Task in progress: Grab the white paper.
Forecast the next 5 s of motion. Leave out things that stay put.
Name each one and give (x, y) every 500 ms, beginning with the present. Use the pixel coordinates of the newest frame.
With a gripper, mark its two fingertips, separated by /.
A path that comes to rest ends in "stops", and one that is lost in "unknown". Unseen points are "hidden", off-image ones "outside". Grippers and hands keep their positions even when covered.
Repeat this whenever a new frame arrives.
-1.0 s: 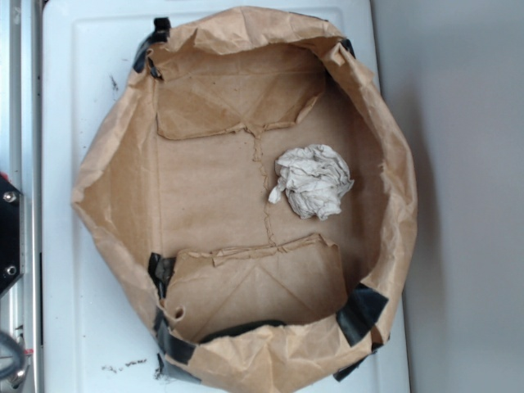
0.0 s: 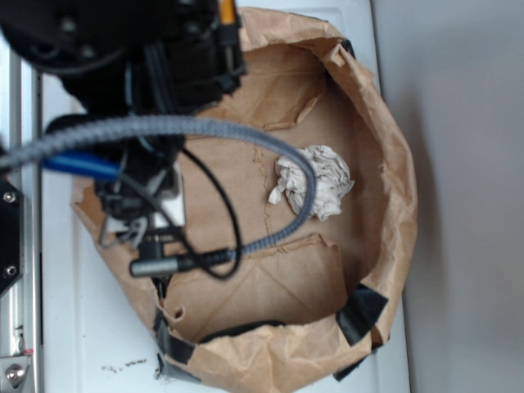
crumpled white paper: (313, 182) (313, 182) (313, 182) (313, 182) (313, 182) (313, 182) (313, 182) (313, 182) (314, 182) (319, 181) (335, 175)
black robot gripper: (160, 209)/(156, 123) (212, 220)/(205, 140) (259, 231)/(257, 157) (297, 193)/(306, 132) (302, 201)/(314, 139) (294, 205)/(305, 138) (290, 207)/(300, 138) (293, 205)/(300, 137) (299, 210)/(305, 145) (305, 212)/(313, 159) (304, 197)/(310, 167)

